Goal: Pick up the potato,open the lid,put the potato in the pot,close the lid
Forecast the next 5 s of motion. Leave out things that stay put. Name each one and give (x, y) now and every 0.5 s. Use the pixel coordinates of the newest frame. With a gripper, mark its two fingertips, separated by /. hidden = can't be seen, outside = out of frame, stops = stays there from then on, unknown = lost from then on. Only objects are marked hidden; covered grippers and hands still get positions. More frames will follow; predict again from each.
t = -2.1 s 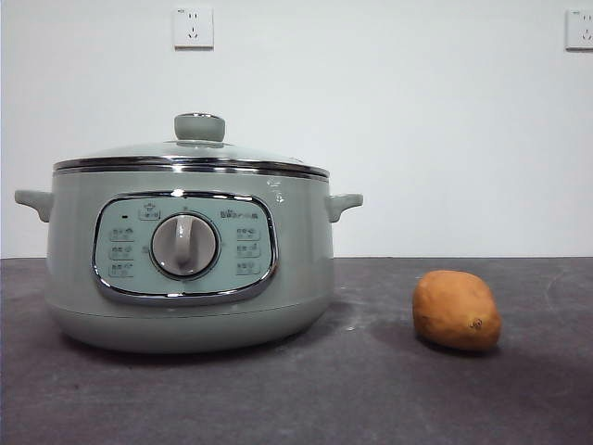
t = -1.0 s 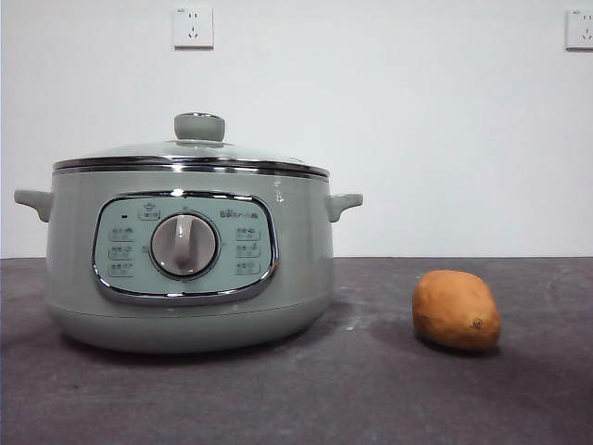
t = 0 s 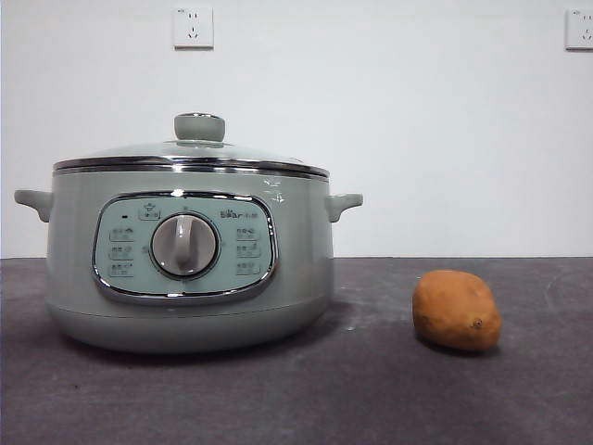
orange-brown potato: (457, 311) (457, 311) (457, 311) (457, 311) (457, 311) (470, 283) (539, 147) (577, 98) (577, 97) (572, 95) (407, 70)
glass pot lid: (192, 153) (192, 153) (192, 153) (192, 153) (192, 153) (192, 153) (192, 153) (192, 153) (182, 120) (168, 74) hidden
left gripper: outside outside outside outside outside outside (114, 50)/(164, 10) (162, 107)/(215, 87) (167, 93)/(221, 82) (149, 44)/(203, 38) outside
right gripper: outside outside outside (453, 152)/(545, 170) (406, 278)/(504, 286) (418, 286)/(506, 284) (485, 150)/(569, 156) (522, 102)/(591, 111) (522, 101)/(591, 109) (516, 98)/(591, 107) (358, 55)/(449, 90)

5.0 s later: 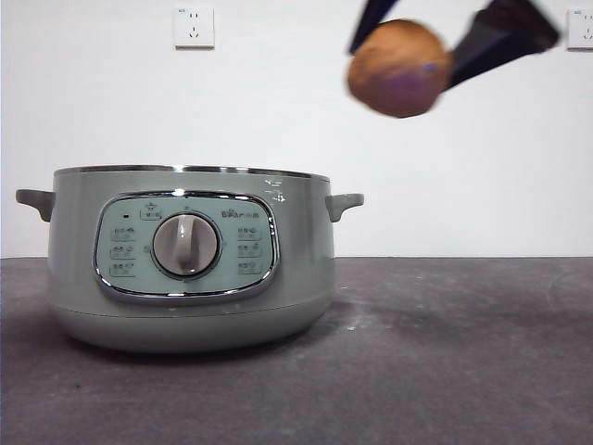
orange-brown potato: (399, 69) (214, 136) hidden hidden hidden hidden hidden hidden hidden hidden hidden
glass pot lid: hidden hidden hidden hidden hidden (142, 17) (190, 71) (198, 119) (191, 146) (191, 151) (193, 152)
left gripper: outside outside outside outside outside outside (182, 33)/(232, 37) (185, 90)/(235, 91) (181, 127)/(229, 126) (180, 135)/(228, 133) (176, 132)/(228, 128)
right gripper: (351, 53)/(443, 89) (176, 130)/(244, 150) (166, 227)/(237, 241) (182, 191)/(263, 207) (216, 119)/(291, 141) outside outside outside outside outside outside

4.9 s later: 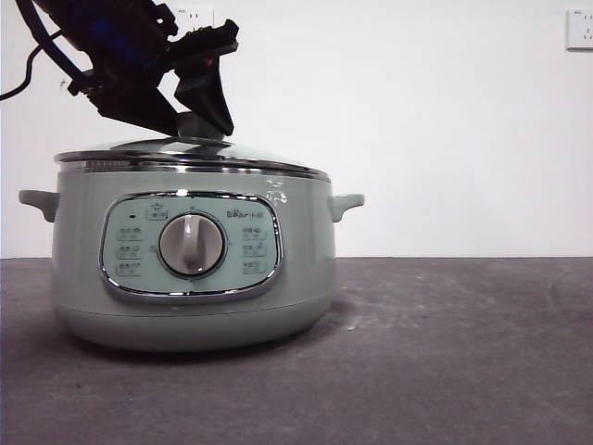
left gripper: (183, 135)/(231, 133) (152, 120)/(217, 105) outside outside (24, 66)/(31, 58) (24, 80)/(32, 72) outside outside outside outside outside
right gripper: outside outside outside (472, 5)/(478, 13) (470, 24)/(478, 34) (471, 25)/(479, 36) (472, 26)/(481, 37) (472, 26)/(481, 37) (472, 26)/(481, 37) (472, 26)/(481, 37) (491, 30)/(499, 40)

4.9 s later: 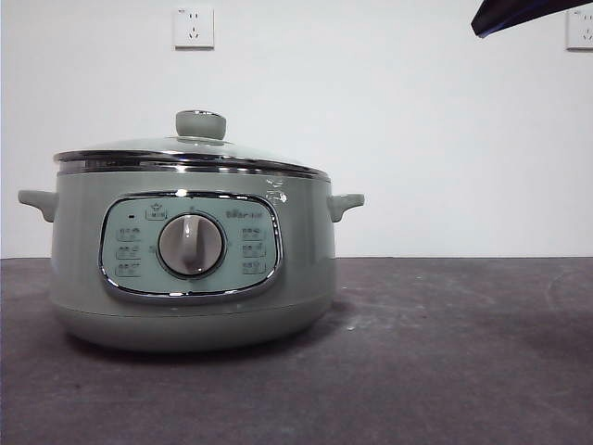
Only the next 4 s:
right gripper: (472, 26)/(481, 37) (566, 44)/(571, 54) outside outside outside outside outside outside outside

